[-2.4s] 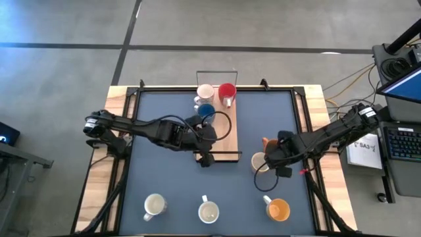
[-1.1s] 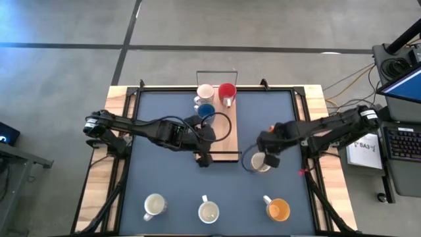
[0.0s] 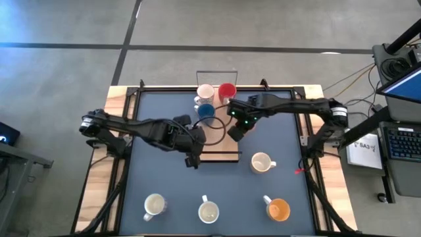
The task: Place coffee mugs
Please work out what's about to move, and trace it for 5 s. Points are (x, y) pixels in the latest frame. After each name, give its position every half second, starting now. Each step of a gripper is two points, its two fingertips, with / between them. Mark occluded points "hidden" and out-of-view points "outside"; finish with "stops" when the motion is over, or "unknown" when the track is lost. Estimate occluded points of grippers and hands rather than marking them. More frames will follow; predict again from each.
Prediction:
orange mug: (245, 123) (240, 121) (236, 118) (236, 118) (235, 118) (233, 117) (230, 116) (229, 114) (228, 112) stops
robot's left gripper: (199, 139)/(200, 141) (197, 140)/(197, 141) (196, 140)/(197, 141) (196, 140)/(197, 141) (196, 140)/(196, 142) (195, 139)/(196, 140) (194, 138)/(195, 140) (194, 138)/(195, 140) (194, 138)/(194, 140) (193, 138)/(194, 140) (188, 142)/(189, 143)
robot's right gripper: (238, 128)/(239, 128) (233, 126)/(233, 126) (228, 124)/(229, 122) (239, 126)/(239, 123) (238, 128)/(238, 124) (236, 126)/(235, 126) (228, 122)/(228, 122) (226, 120)/(226, 119) (224, 120)/(225, 117) (225, 117)/(225, 114) (230, 119)/(230, 117)

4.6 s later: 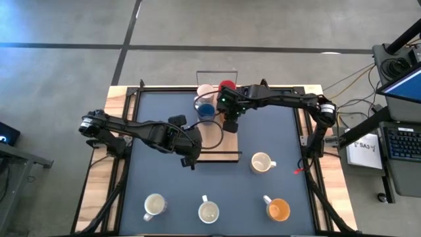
cream mug: (261, 163) (261, 163) (261, 163) (261, 163) (261, 163) (257, 152) (253, 142) (244, 136) (234, 132) (229, 130) (229, 129)
robot's left gripper: (193, 138)/(194, 140) (186, 143)/(187, 145) (178, 148)/(179, 150) (182, 152)/(183, 153) (183, 153)/(184, 155) (179, 167)/(180, 168) (179, 167)/(179, 169) (179, 166)/(179, 168) (178, 166)/(179, 167) (178, 166)/(179, 167) (175, 176)/(176, 178)
robot's right gripper: (225, 116)/(225, 114) (235, 123)/(235, 121) (252, 151)/(253, 148) (262, 174)/(262, 171) (264, 173)/(264, 170) (264, 171)/(264, 171) (256, 153)/(256, 153) (244, 138)/(244, 138) (235, 136)/(235, 136) (231, 136)/(231, 134) (230, 133)/(229, 129)

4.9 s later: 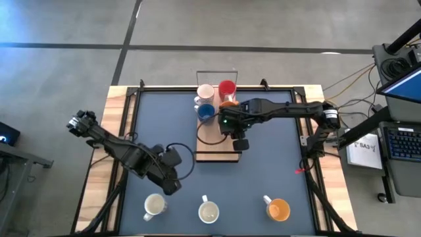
white patterned mug: (155, 205) hidden hidden (155, 205) hidden hidden (157, 193) (168, 171) (179, 153) (188, 141) (195, 136)
robot's left gripper: (176, 171)/(177, 173) (165, 206)/(166, 207) (158, 215)/(159, 216) (155, 211)/(156, 212) (154, 209)/(155, 210) (155, 207)/(157, 209) (156, 204)/(156, 205) (167, 175)/(167, 175) (176, 158)/(176, 158) (186, 146)/(186, 146) (194, 142)/(194, 143)
robot's right gripper: (230, 134)/(230, 131) (232, 131)/(232, 127) (232, 140)/(232, 136) (234, 142)/(233, 139) (234, 142)/(233, 139) (234, 142)/(233, 139) (238, 142)/(238, 139) (245, 143)/(244, 140) (246, 143)/(246, 140) (248, 144)/(248, 141) (251, 144)/(251, 141)

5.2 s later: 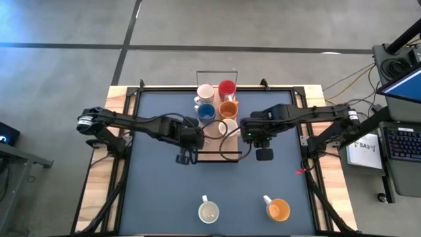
robot's left gripper: (196, 143)/(196, 144) (199, 141)/(199, 142) (199, 140)/(199, 141) (201, 139)/(201, 142) (201, 133)/(202, 138) (205, 136)/(205, 140) (208, 135)/(208, 140) (211, 134)/(211, 139) (210, 130)/(210, 134) (199, 136)/(199, 141) (192, 159)/(194, 164)
robot's right gripper: (254, 143)/(253, 140) (254, 142)/(254, 139) (257, 144)/(257, 141) (257, 144)/(257, 141) (257, 144)/(257, 141) (257, 144)/(257, 141) (257, 144)/(257, 141) (257, 144)/(257, 141) (259, 144)/(259, 141) (271, 159)/(271, 156) (277, 196)/(276, 193)

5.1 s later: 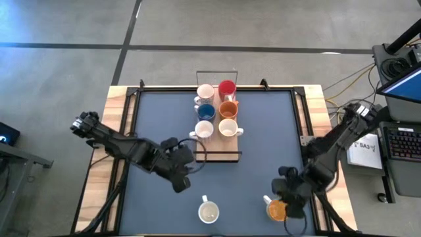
yellow mug with white handle: (278, 209) (278, 209) (278, 209) (269, 192) hidden hidden hidden hidden (257, 163) stops
robot's left gripper: (191, 162)/(192, 167) (189, 170)/(191, 175) (190, 171)/(192, 175) (190, 171)/(192, 176) (190, 172)/(191, 177) (187, 177)/(188, 182) (187, 178)/(188, 183) (188, 178)/(189, 184) stops
robot's right gripper: (279, 202)/(279, 199) (287, 226)/(286, 222) (285, 223)/(284, 220) (269, 207)/(269, 207) (253, 172)/(253, 172) (250, 163)/(250, 163) (254, 163)/(254, 162) (254, 166)/(255, 162) (260, 175)/(259, 171) (264, 172)/(263, 167) (266, 171)/(266, 171)

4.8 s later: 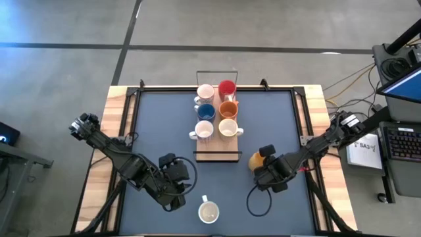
white mug: (209, 211) (209, 211) (209, 211) (209, 211) (209, 211) (209, 211) (207, 210) (200, 201) (187, 182) (178, 168) hidden
robot's left gripper: (190, 179)/(191, 184) (190, 179)/(191, 184) (192, 181)/(193, 186) (197, 194)/(198, 199) (199, 218)/(198, 224) (203, 223)/(201, 229) (204, 218)/(202, 222) (196, 209)/(196, 209) (185, 191)/(185, 192) (177, 169)/(177, 170) (178, 160)/(178, 160)

